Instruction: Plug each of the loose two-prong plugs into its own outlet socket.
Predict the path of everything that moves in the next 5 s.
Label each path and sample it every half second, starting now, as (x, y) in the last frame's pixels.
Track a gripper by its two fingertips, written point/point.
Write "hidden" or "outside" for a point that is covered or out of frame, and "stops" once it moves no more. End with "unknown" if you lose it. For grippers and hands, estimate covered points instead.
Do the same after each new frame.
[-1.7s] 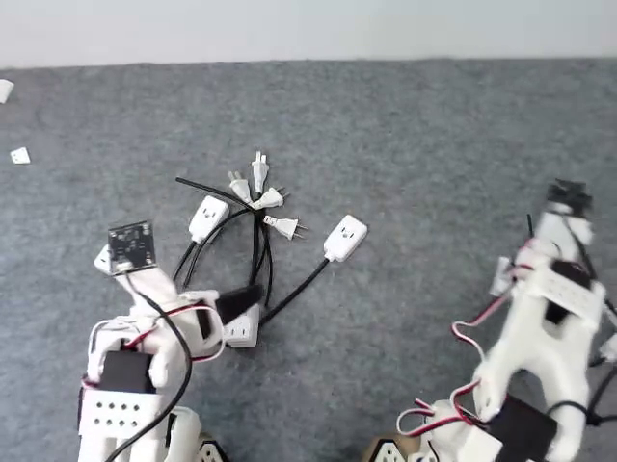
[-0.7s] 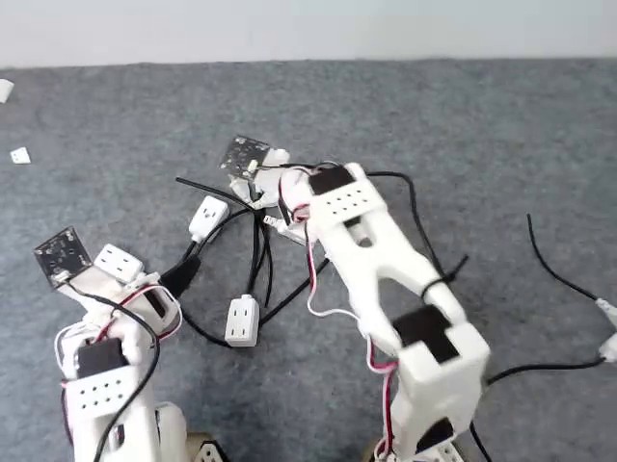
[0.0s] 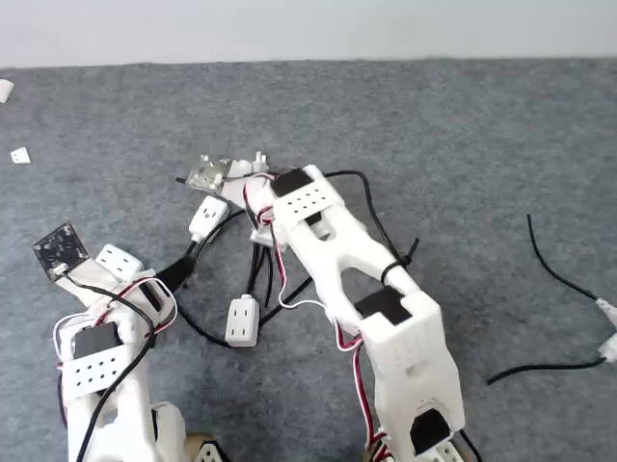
left gripper: (154, 306)/(194, 257) (155, 305)/(196, 257) (156, 304)/(198, 258) (159, 297)/(201, 268) (163, 289)/(203, 280) (173, 285)/(207, 289) (189, 295)/(214, 303) (195, 313)/(218, 325) (184, 316)/(226, 321) (185, 317)/(248, 316) (197, 317)/(268, 316)
right gripper: (281, 218)/(274, 237) (281, 209)/(272, 227) (280, 201)/(270, 218) (279, 206)/(268, 222) (279, 214)/(266, 229) (277, 235)/(263, 249) (275, 258)/(261, 271) (276, 257)/(261, 271) (291, 253)/(275, 263) (322, 250)/(305, 258) (350, 250)/(332, 257)

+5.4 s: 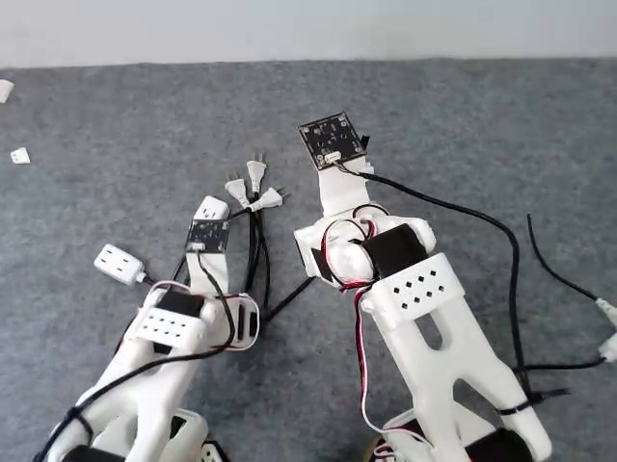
white outlet socket: (239, 320) hidden hidden (294, 273) (300, 274) stops
white two-prong plug: (236, 192) (243, 188) (248, 176) (251, 168) stops
white two-prong plug: (255, 172) (260, 170) (262, 166) stops
left gripper: (207, 313)/(262, 320) (236, 316)/(268, 321) (258, 291)/(291, 293) (277, 271)/(313, 272) (261, 277)/(311, 280) (178, 294)/(233, 289) (149, 310)/(204, 301) stops
right gripper: (350, 250)/(332, 257) (350, 250)/(332, 257) (376, 253)/(357, 258) (397, 255)/(378, 259) (392, 258)/(373, 262) (369, 272)/(350, 278) (350, 283)/(332, 290) (339, 285)/(321, 293) (334, 283)/(316, 292) stops

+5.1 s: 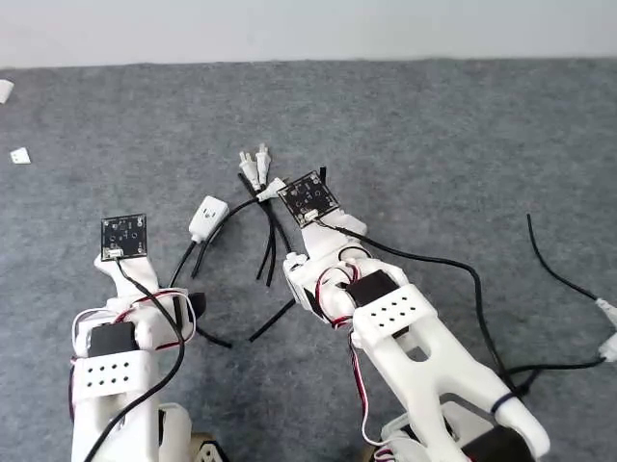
white outlet socket: (301, 275) (301, 276) (310, 285) (323, 312) (325, 302) (326, 294) hidden hidden hidden hidden hidden
white two-prong plug: (273, 190) (273, 190) (279, 191) (287, 198) (275, 193) (272, 188) stops
left gripper: (151, 310)/(204, 301) (151, 311)/(205, 303) (151, 311)/(205, 303) (151, 311)/(205, 303) (151, 310)/(204, 302) (151, 310)/(204, 301) (151, 310)/(204, 301) (156, 311)/(211, 303) (160, 310)/(215, 304) (164, 310)/(219, 304) (191, 306)/(250, 305)
right gripper: (334, 278)/(317, 287) (323, 267)/(307, 275) (331, 285)/(315, 295) (336, 293)/(321, 305) (332, 277)/(315, 287) (330, 264)/(313, 272) (408, 251)/(389, 255) (577, 328)/(564, 317) (608, 354)/(594, 338) (599, 361)/(583, 343) (590, 348)/(561, 326)

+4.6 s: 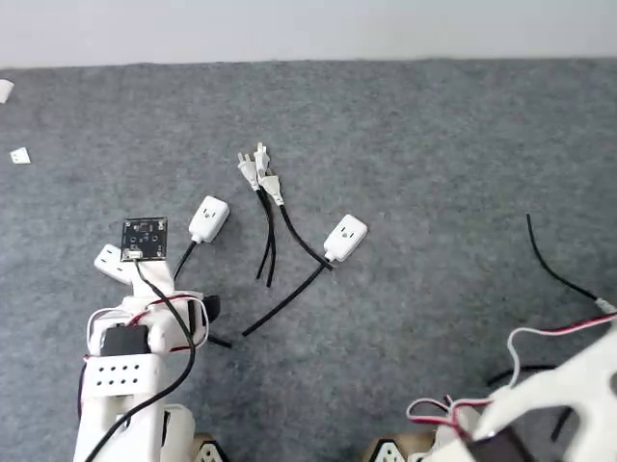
white outlet socket: (345, 239) (345, 239) (345, 239) (345, 239) (345, 239) (343, 239) (339, 241) (331, 244) (297, 236) (297, 236) hidden
left gripper: (165, 310)/(220, 304) (205, 295)/(262, 297) (278, 241)/(323, 258) (313, 244)/(355, 265) (308, 250)/(346, 280) (320, 242)/(347, 262) (314, 250)/(342, 266) (301, 260)/(330, 271) (265, 260)/(318, 271) (262, 248)/(313, 271) (273, 241)/(319, 267)
right gripper: (598, 362)/(580, 345) (580, 348)/(550, 327) (531, 346)/(496, 328) (534, 348)/(500, 332) (534, 348)/(500, 332) (534, 348)/(500, 332) (533, 348)/(499, 332) (532, 348)/(498, 332) stops

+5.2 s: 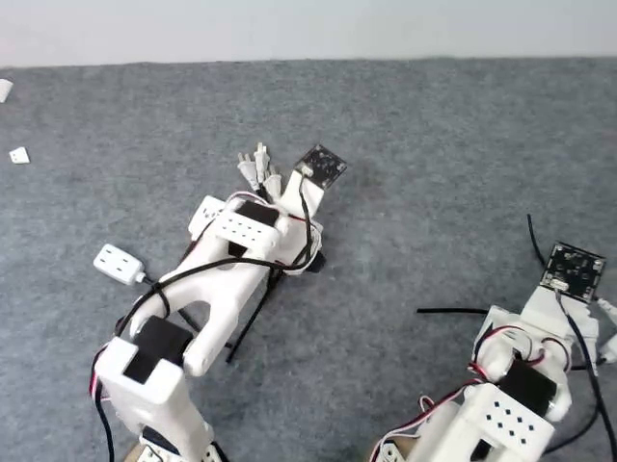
white outlet socket: hidden (303, 243) (306, 253) (307, 254) (307, 254) (307, 252) (301, 240) (288, 260) (286, 265) (292, 262) (291, 258)
left gripper: (277, 239)/(321, 266) (286, 234)/(316, 254) (291, 239)/(321, 248) (293, 242)/(325, 256) (293, 245)/(323, 261) (294, 244)/(324, 257) (288, 236)/(320, 241) (275, 252)/(310, 258) (271, 259)/(308, 265) (274, 264)/(311, 271) (233, 268)/(278, 276)
right gripper: (528, 346)/(494, 331) (528, 346)/(493, 331) (527, 346)/(493, 331) (527, 346)/(492, 331) (526, 346)/(492, 331) (525, 346)/(490, 331) (524, 346)/(490, 331) (524, 346)/(490, 331) (523, 346)/(489, 331) (521, 345)/(486, 331) (512, 340)/(476, 330)

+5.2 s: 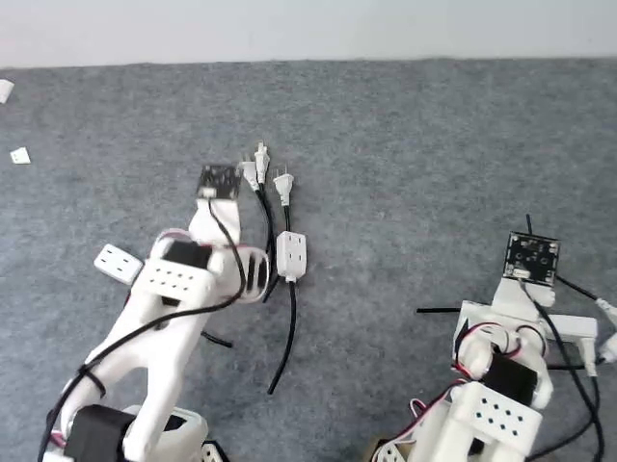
white outlet socket: (291, 256) (291, 256) (291, 256) (291, 256) (296, 256) (301, 255) (307, 255) (307, 255) (307, 255) (316, 256) (318, 256)
left gripper: (217, 269)/(264, 277) (213, 292)/(269, 304) (160, 285)/(209, 270) (117, 292)/(148, 259) (108, 294)/(136, 257) (108, 294)/(136, 257) (108, 294)/(136, 257) (108, 294)/(136, 257) (108, 294)/(136, 257) (111, 294)/(141, 259) (116, 292)/(153, 260)
right gripper: (508, 338)/(472, 329) (506, 338)/(470, 329) (450, 309)/(414, 311) (355, 244)/(324, 256) (325, 217)/(298, 230) (311, 200)/(287, 212) (298, 183)/(276, 193) (300, 183)/(281, 192) (302, 184)/(285, 190) (311, 185)/(297, 190) (311, 166)/(296, 171)

